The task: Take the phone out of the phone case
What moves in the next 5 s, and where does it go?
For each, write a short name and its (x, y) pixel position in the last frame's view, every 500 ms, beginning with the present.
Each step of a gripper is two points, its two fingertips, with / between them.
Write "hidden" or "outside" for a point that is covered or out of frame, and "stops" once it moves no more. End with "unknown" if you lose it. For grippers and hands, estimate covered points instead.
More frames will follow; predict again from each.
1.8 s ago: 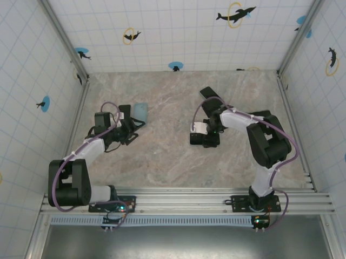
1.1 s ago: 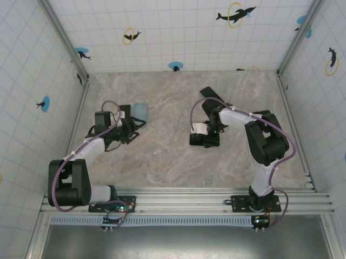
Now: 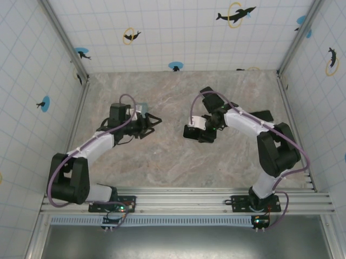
black phone: (200, 133) (197, 130) (195, 128) (192, 122) (186, 102) (186, 94) (189, 93) (191, 91) (188, 92) (184, 95) (180, 97)
light blue phone case: (200, 133) (197, 130) (195, 128) (192, 122) (186, 102) (186, 94) (189, 93) (191, 91) (188, 92) (184, 95) (180, 97)
robot's left gripper: (154, 129)/(161, 121) (170, 128)/(176, 122) (181, 126)/(182, 125) (183, 121)/(183, 120) (177, 102)/(178, 101) (176, 97)/(176, 96) (180, 97)/(180, 96) (181, 95)/(181, 94) (175, 96)/(177, 88) (177, 88)/(180, 82) (180, 87)/(181, 84)
robot's right gripper: (199, 141)/(200, 128) (193, 140)/(194, 126) (191, 136)/(192, 122) (191, 134)/(193, 117) (189, 124)/(202, 108) (188, 107)/(197, 110) (187, 100)/(189, 105) (185, 96)/(185, 97) (187, 96)/(187, 96) (180, 103)/(180, 104) (179, 105)/(180, 105)

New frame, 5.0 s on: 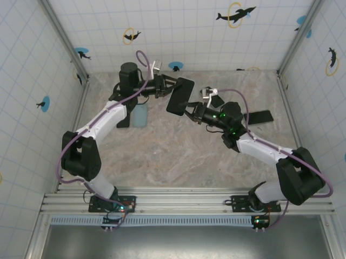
black phone: (180, 97) (180, 100) (180, 102) (181, 96) (181, 90) (187, 88) (187, 87) (188, 86) (187, 85) (187, 86) (187, 90)
light blue phone case: (180, 97) (180, 100) (180, 102) (181, 96) (181, 90) (187, 88) (187, 87) (188, 86) (187, 85) (187, 86) (187, 90)
robot's left gripper: (180, 86)/(181, 83) (181, 91)/(182, 89) (179, 97)/(179, 95) (179, 95)/(179, 94) (175, 87)/(176, 86) (182, 83)/(182, 82) (182, 83)/(182, 81) (182, 82)/(182, 80) (181, 81)/(181, 80) (181, 83)/(181, 82) (181, 85)/(181, 84)
robot's right gripper: (179, 105)/(179, 105) (181, 107)/(181, 107) (180, 112)/(181, 112) (181, 110)/(182, 112) (186, 112)/(187, 114) (188, 106)/(189, 107) (188, 103)/(189, 103) (188, 103)/(189, 103) (189, 102)/(189, 102) (189, 106)/(191, 105) (201, 105)/(205, 105)

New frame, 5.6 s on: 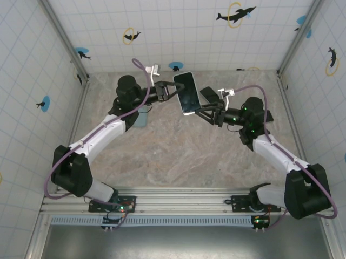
black phone: (187, 93) (187, 94) (187, 95) (188, 96) (189, 96) (190, 94) (191, 92) (193, 92) stops
light blue phone case: (187, 93) (187, 94) (187, 95) (188, 96) (189, 96) (190, 94) (191, 92) (193, 92) (191, 89) (193, 90) (194, 90)
robot's left gripper: (184, 87)/(184, 86) (184, 88)/(185, 88) (186, 88)/(186, 88) (186, 88)/(186, 88) (187, 89)/(187, 89) (189, 87)/(189, 87) (191, 85)/(191, 84) (192, 83)/(192, 83) (188, 82)/(188, 81) (187, 83)/(187, 81) (186, 86)/(187, 79)
robot's right gripper: (196, 111)/(197, 108) (194, 118)/(194, 115) (193, 117)/(193, 115) (193, 117)/(193, 116) (194, 119)/(193, 117) (194, 117)/(194, 115) (193, 114)/(194, 110) (195, 107)/(196, 103) (194, 103)/(194, 104) (195, 101)/(195, 101) (197, 100)/(197, 101)

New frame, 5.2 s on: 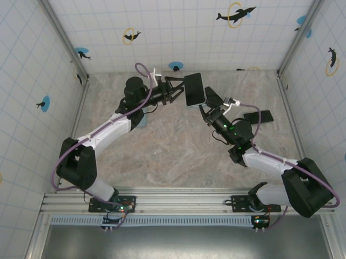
black phone: (195, 90) (194, 89) (192, 87) (191, 85) (189, 85) (189, 85) (182, 85) (171, 94) (164, 106) (162, 110) (161, 111)
light blue phone case: (195, 90) (195, 91) (193, 89) (191, 87) (190, 87) (190, 87) (196, 87) (201, 93) (199, 103) (194, 108) (192, 111)
robot's left gripper: (185, 88)/(186, 81) (180, 100)/(181, 92) (188, 106)/(189, 96) (189, 101)/(189, 93) (187, 96)/(186, 91) (186, 94)/(186, 93) (183, 92)/(183, 91) (167, 103)/(167, 102) (160, 117)/(161, 116) (159, 119)/(159, 118) (160, 116)/(160, 115)
robot's right gripper: (198, 99)/(198, 100) (198, 99)/(198, 99) (195, 96)/(195, 97) (193, 95)/(193, 95) (191, 96)/(191, 96) (191, 96)/(191, 96) (200, 93)/(200, 94) (205, 101)/(205, 102) (199, 112)/(199, 112) (195, 117)/(195, 118) (194, 119)/(195, 120)

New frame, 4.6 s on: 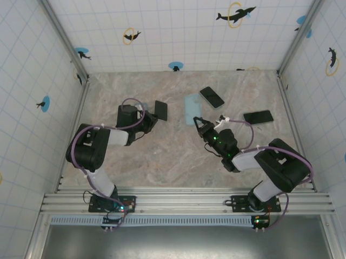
light blue phone case: (193, 110) (192, 111) (192, 112) (191, 114) (187, 114) (183, 115) (178, 116) stops
robot's left gripper: (159, 117)/(159, 116) (161, 116)/(161, 115) (161, 117)/(161, 115) (159, 126)/(161, 120) (158, 127)/(160, 120) (157, 129)/(159, 122) (155, 126)/(158, 119) (155, 125)/(158, 118) (156, 123)/(159, 115) (157, 121)/(161, 112) (166, 119)/(171, 109)
robot's right gripper: (195, 118)/(195, 118) (194, 119)/(195, 120) (194, 119)/(194, 120) (194, 121)/(194, 122) (188, 119)/(189, 120) (183, 119)/(183, 120) (179, 120)/(180, 121) (177, 120)/(181, 123) (178, 120)/(187, 123) (198, 112)/(211, 113) (211, 104)/(225, 101)

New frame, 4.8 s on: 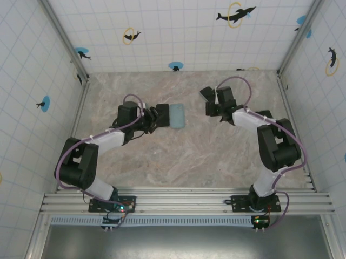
black phone in a pale case: (212, 97) (212, 97) (212, 97) (212, 97) (212, 97) (214, 98) (216, 103) (209, 110) (203, 111) stops
robot's left gripper: (161, 122)/(165, 112) (172, 115)/(179, 105) (175, 114)/(184, 104) (175, 114)/(185, 103) (175, 114)/(185, 103) (176, 116)/(185, 105) (178, 113)/(186, 101) (184, 109)/(193, 97) (188, 108)/(197, 101) (193, 107)/(197, 104) (196, 105)/(197, 104)
robot's right gripper: (206, 107)/(221, 106) (210, 102)/(224, 98) (209, 101)/(222, 98) (208, 101)/(220, 97) (208, 102)/(220, 97) (209, 102)/(219, 97) (212, 106)/(223, 103) (205, 111)/(216, 109) (199, 115)/(209, 113) (196, 115)/(206, 113) (195, 115)/(205, 113)

